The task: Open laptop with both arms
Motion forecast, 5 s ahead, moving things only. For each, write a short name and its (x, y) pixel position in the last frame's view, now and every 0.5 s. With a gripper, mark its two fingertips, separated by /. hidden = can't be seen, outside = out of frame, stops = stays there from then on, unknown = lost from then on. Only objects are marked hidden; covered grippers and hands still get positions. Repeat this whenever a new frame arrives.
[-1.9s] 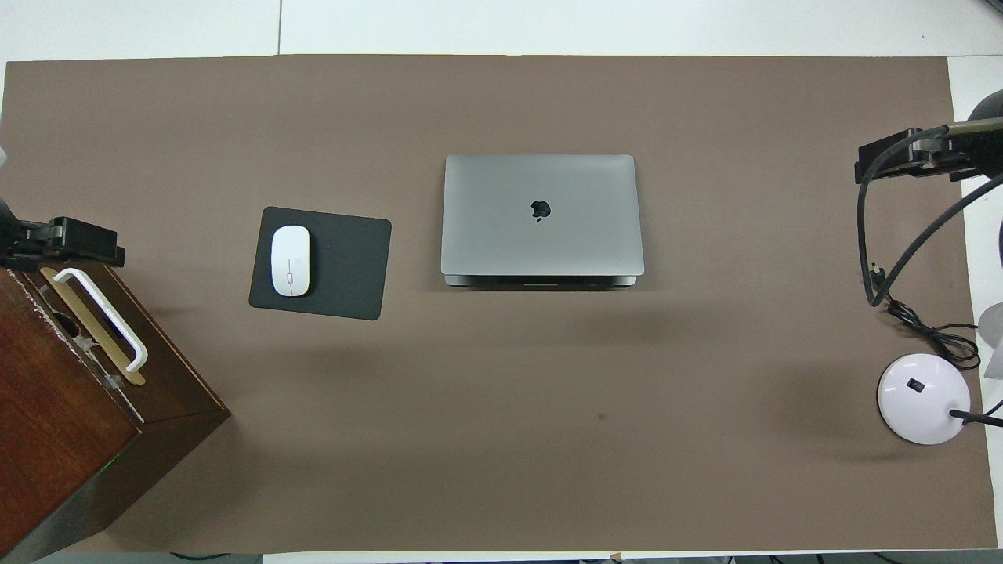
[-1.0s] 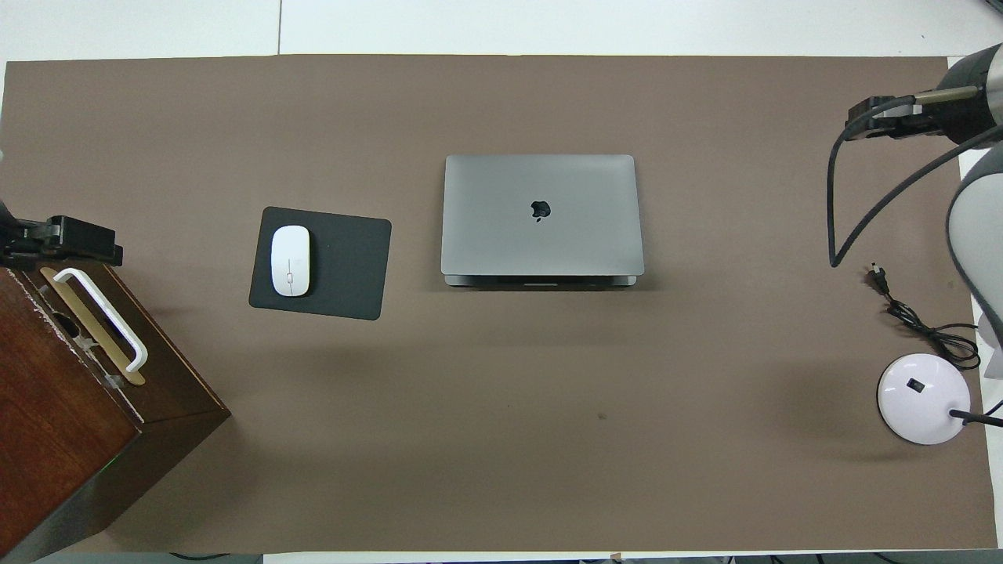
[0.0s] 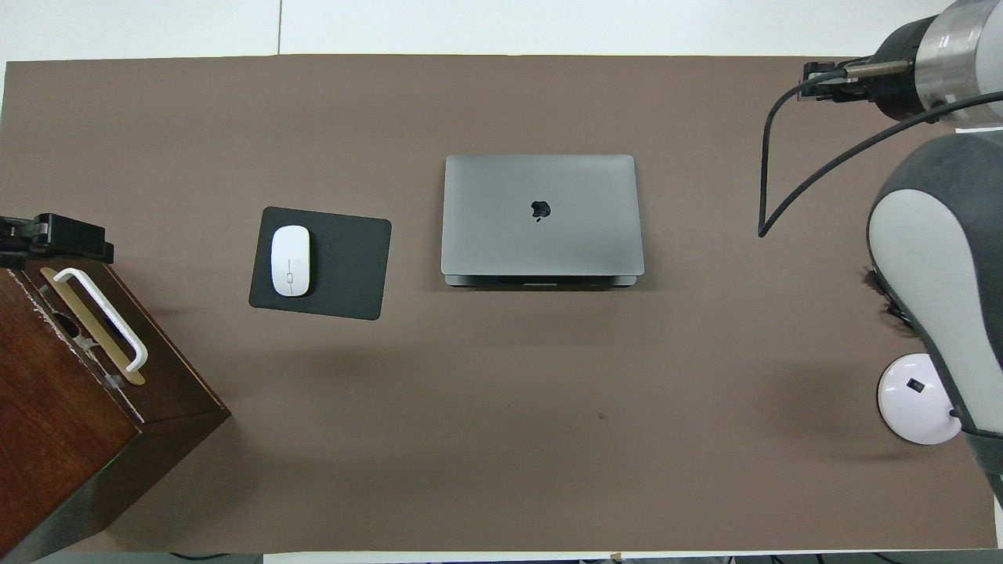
robot's left gripper: (103, 253)/(20, 260) (96, 253)/(12, 260) (94, 254)/(10, 261) (92, 257)/(7, 264) (92, 257)/(7, 264) (92, 257)/(7, 264) (95, 255)/(16, 262) (86, 252)/(80, 253) (92, 245)/(91, 246) (165, 232)/(164, 232) (252, 209)/(252, 209)
robot's right gripper: (827, 87)/(802, 87) (805, 44)/(729, 28) (751, 36)/outside (710, 31)/outside (703, 34)/outside (703, 35)/outside (688, 43)/outside (613, 107)/(572, 35) (579, 130)/(552, 55) (560, 171)/(538, 97) (565, 227)/(546, 158)

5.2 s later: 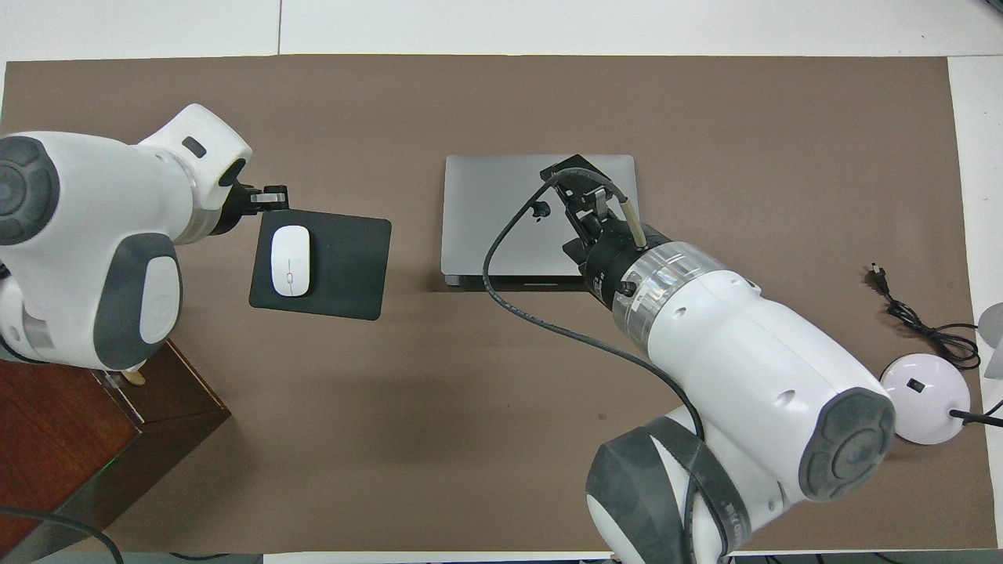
robot's left gripper: (269, 200)/(268, 200) (337, 222)/(337, 222) (388, 262)/(387, 262) (419, 286)/(419, 286) (438, 292)/(437, 292) (443, 281)/(443, 281) (449, 273)/(449, 273) (452, 270)/(451, 269) stops
robot's right gripper: (570, 239)/(550, 172) (574, 256)/(555, 192) (573, 260)/(555, 199) (571, 259)/(554, 200) (568, 255)/(553, 199) (564, 250)/(551, 195) (554, 263)/(541, 211) (552, 286)/(539, 235) stops

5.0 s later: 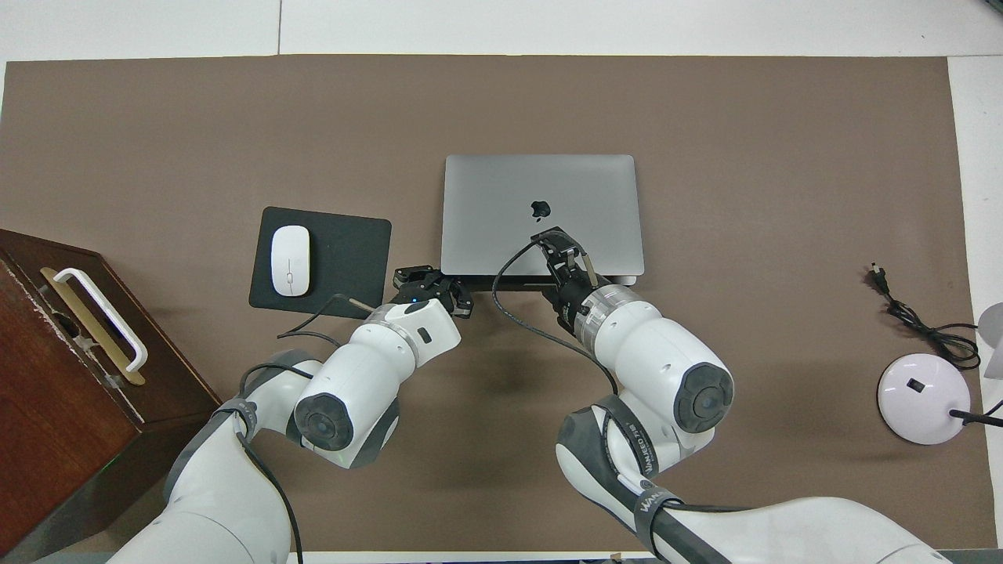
silver laptop: (542, 221) (542, 221) (542, 221) (542, 221) (542, 219) (542, 219) (543, 217) (544, 214) (544, 206) (545, 196) (545, 196)
robot's right gripper: (546, 286)/(536, 237) (541, 276)/(531, 226) (538, 266)/(528, 216) (533, 256)/(523, 204) (539, 224)/(528, 166) (549, 195)/(535, 133) (555, 169)/(540, 103) (561, 149)/(546, 82) (562, 128)/(548, 60) stops

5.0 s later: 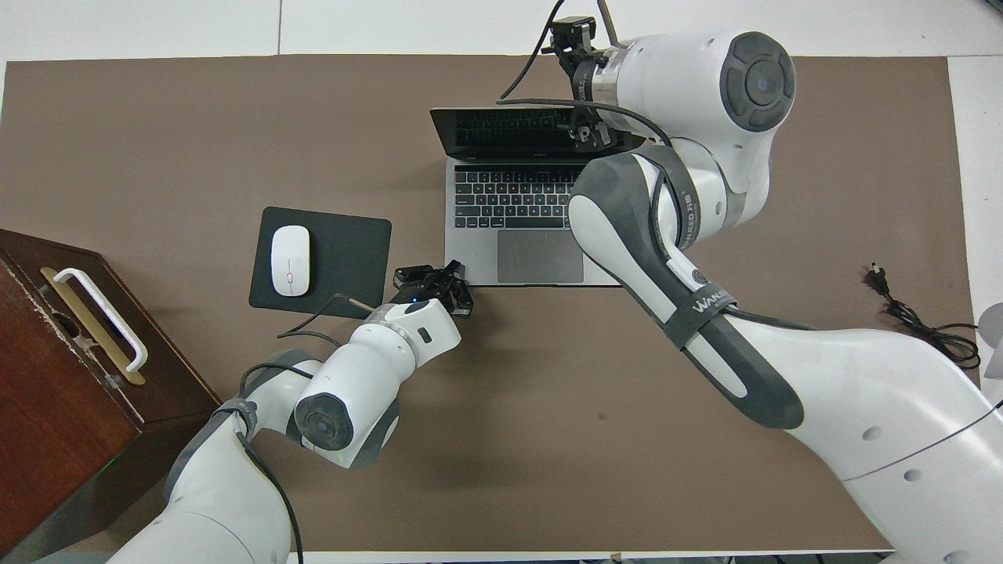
robot's left gripper: (456, 263)/(455, 263) (455, 262)/(455, 262) (458, 251)/(458, 251) (441, 230)/(440, 230) (388, 221)/(388, 221) (268, 216)/(267, 216) (136, 234)/(135, 234) (87, 248)/(25, 255) (86, 255)/(2, 262) (90, 251)/(4, 256) (110, 247)/(28, 254)
robot's right gripper: (562, 119)/(548, 51) (617, 118)/(586, 50) (748, 110)/(673, 76) (943, 90)/(843, 106) (1001, 166)/(912, 172) outside/(922, 185) (987, 192)/(897, 189) (986, 200)/(896, 193) (983, 200)/(894, 193) (965, 202)/(876, 192) (966, 202)/(877, 192)

